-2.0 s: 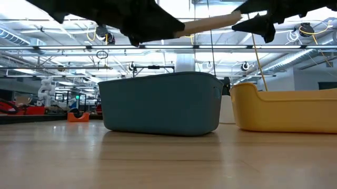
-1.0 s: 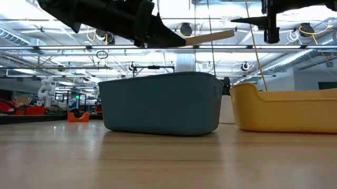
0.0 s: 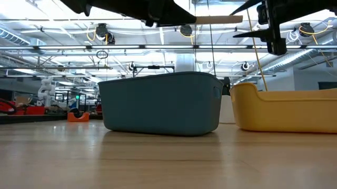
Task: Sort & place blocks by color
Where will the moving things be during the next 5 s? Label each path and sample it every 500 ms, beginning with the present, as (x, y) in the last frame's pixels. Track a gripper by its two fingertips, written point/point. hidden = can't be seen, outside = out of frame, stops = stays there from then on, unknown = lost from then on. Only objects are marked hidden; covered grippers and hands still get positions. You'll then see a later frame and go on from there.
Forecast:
flat wooden plank: (214, 20) (214, 22) (212, 22) (214, 32) (235, 73) hidden hidden hidden hidden hidden hidden
robot's left gripper: (188, 21)/(192, 19) (189, 22)/(193, 20) (188, 26)/(192, 23) (184, 28)/(194, 20) (183, 32)/(194, 23) (183, 35)/(194, 23) (175, 54)/(185, 48) (139, 68)/(148, 67) (94, 73)/(102, 77) (81, 82)/(93, 87) (60, 102)/(72, 110)
robot's right gripper: (230, 17)/(234, 36) (224, 20)/(226, 30) (222, 17)/(222, 21) (223, 28)/(223, 32) (244, 71)/(245, 72) (247, 82)/(251, 84) (232, 60)/(239, 67) (222, 39)/(226, 51) (221, 32)/(224, 44) stops

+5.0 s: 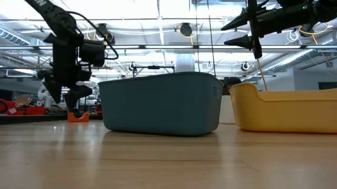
orange arch block: (78, 118) (78, 118) (78, 118) (84, 118) (91, 118) (105, 100) (122, 77) (133, 68) (137, 78) (135, 79) hidden
robot's left gripper: (60, 102)/(72, 110) (70, 108)/(83, 113) (68, 117)/(82, 120) (75, 120)/(86, 121) (84, 120)/(90, 120) (102, 108)/(108, 107) (125, 76)/(129, 72) (130, 77)/(134, 72) (131, 83)/(136, 79) (130, 85)/(135, 80) (132, 81)/(138, 74)

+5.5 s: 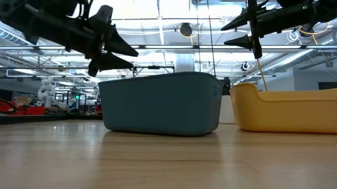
thick wooden block: hidden hidden hidden hidden hidden hidden hidden hidden hidden (26, 101) (100, 46)
robot's left gripper: (133, 65)/(138, 54) (127, 49)/(132, 36) (104, 36)/(108, 14) (72, 59)/(77, 27) outside outside outside outside outside (42, 110)/(45, 106) (149, 20)/(152, 7)

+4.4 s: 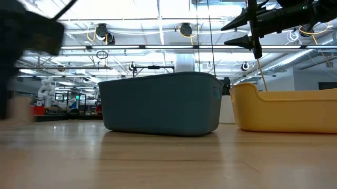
thick wooden block: (12, 112) (85, 57) (158, 3) (172, 11) (190, 13) (192, 8) (191, 9) (190, 11) (191, 5) (192, 1) (193, 4)
robot's left gripper: (3, 120)/(2, 117) (140, 33)/(144, 21) (162, 2)/outside (171, 12)/(176, 4) (187, 16)/(191, 7) (190, 10)/outside (190, 12)/(193, 1) (188, 17)/(192, 7) (189, 10)/outside (190, 2)/outside (190, 0)/outside
robot's right gripper: (221, 32)/(224, 44) (221, 32)/(224, 44) (221, 30)/(224, 42) (221, 23)/(223, 35) (215, 9)/(212, 25) (209, 9)/(204, 26) (205, 6)/(202, 23) (205, 11)/(202, 28) (205, 2)/(199, 21) outside/(195, 18) outside/(194, 18)

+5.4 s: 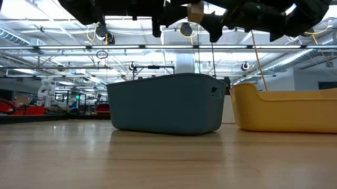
thick wooden block: (195, 8) (195, 5) (197, 8) (197, 7) (201, 16) (222, 58) hidden hidden hidden hidden hidden
robot's left gripper: (193, 9)/outside (193, 7)/outside (195, 9)/outside (195, 9)/outside (193, 17)/(198, 2) (190, 25)/(199, 5) (190, 28)/(198, 7) (187, 42)/(195, 26) (114, 61)/(119, 45) outside outside
robot's right gripper: outside/(191, 13) (197, 2)/(190, 20) (197, 3)/(190, 17) (195, 6)/(191, 14) (198, 21)/(196, 28) (220, 65)/(222, 67) (235, 95)/(240, 95) (228, 89)/(236, 90) (209, 37)/(212, 48) (213, 23)/(213, 39) (235, 65)/(236, 80)

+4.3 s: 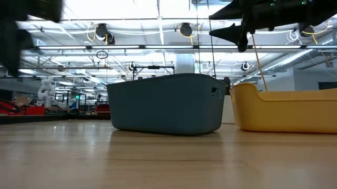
robot's left gripper: (24, 76)/(17, 66) outside outside outside outside outside outside outside outside outside outside
robot's right gripper: (210, 20)/(210, 34) (223, 45)/(223, 61) (238, 42)/(235, 61) outside outside/(248, 7) outside/(247, 18) stops

